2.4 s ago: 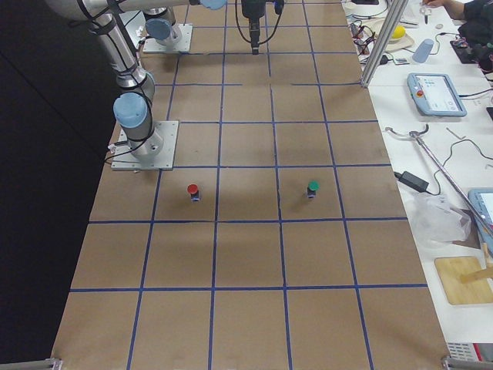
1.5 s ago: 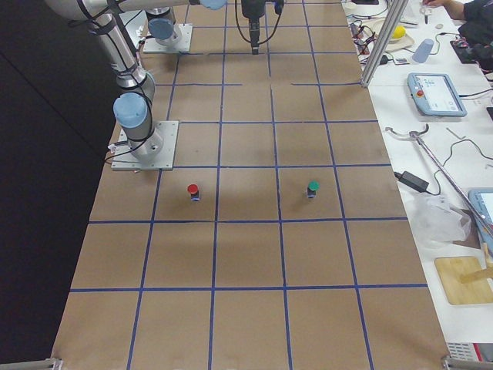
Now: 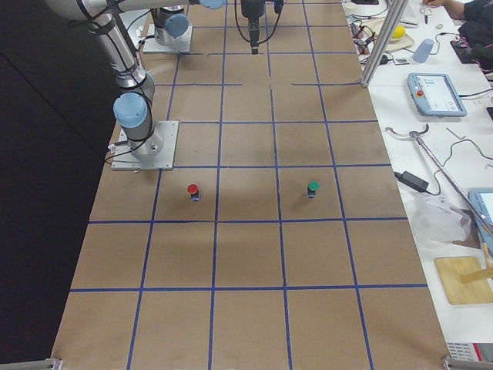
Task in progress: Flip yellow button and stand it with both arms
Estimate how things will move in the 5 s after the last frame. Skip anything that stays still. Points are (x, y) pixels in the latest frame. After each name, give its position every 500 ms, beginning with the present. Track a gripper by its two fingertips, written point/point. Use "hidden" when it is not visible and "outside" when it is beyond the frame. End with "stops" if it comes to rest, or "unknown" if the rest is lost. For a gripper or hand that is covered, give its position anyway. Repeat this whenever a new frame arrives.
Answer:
robot's left gripper: outside outside/(248, 2) (255, 2)/(244, 5) (253, 7)/(242, 10) (251, 9)/(245, 10) (254, 8)/(250, 9) (255, 8)/(251, 8) (254, 5)/(250, 2) outside outside (253, 7)/outside

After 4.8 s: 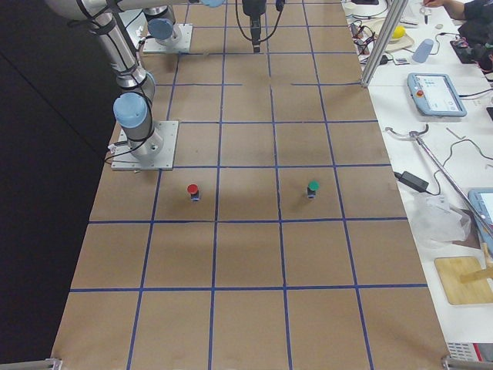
robot's left gripper: (255, 4)/outside (250, 10)/(248, 2) (246, 13)/(244, 5) (244, 15)/(243, 7) (247, 15)/(245, 7) (247, 15)/(245, 7) (247, 15)/(246, 7) (247, 14)/(246, 7) (247, 14)/(245, 6) (248, 16)/outside (251, 10)/outside
robot's right gripper: (257, 37)/(257, 52) (258, 38)/(256, 56) (254, 16)/(244, 39) (257, 3)/(242, 24) (255, 11)/(238, 28) (259, 6)/(242, 22) (261, 6)/(245, 22) (257, 9)/(247, 18) (255, 9)/(248, 17) (257, 9)/(249, 16) (255, 26)/(248, 33)

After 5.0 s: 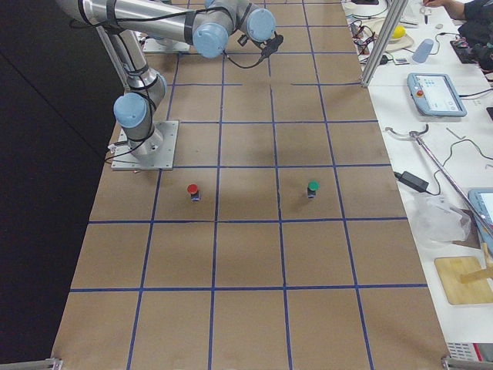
yellow push button: (243, 39) (243, 73) (248, 109) (252, 144) (256, 170) (258, 184) (257, 188) (253, 189) stops
robot's left gripper: (251, 11)/outside (258, 1)/outside outside outside outside outside outside outside outside outside outside
robot's right gripper: (255, 25)/(248, 32) (247, 64)/(243, 72) (249, 102)/(249, 110) (252, 141)/(255, 149) (254, 163)/(260, 171) (254, 179)/(259, 187) (250, 182)/(255, 190) (247, 180)/(254, 192) (253, 153)/(268, 169) (260, 116)/(275, 135) (263, 82)/(276, 100)

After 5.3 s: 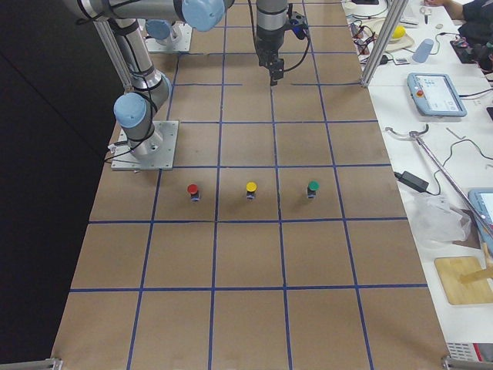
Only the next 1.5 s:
robot's right gripper: (263, 68)/(273, 86) (259, 36)/(264, 52) (251, 23)/(252, 37) (259, 26)/(259, 40)

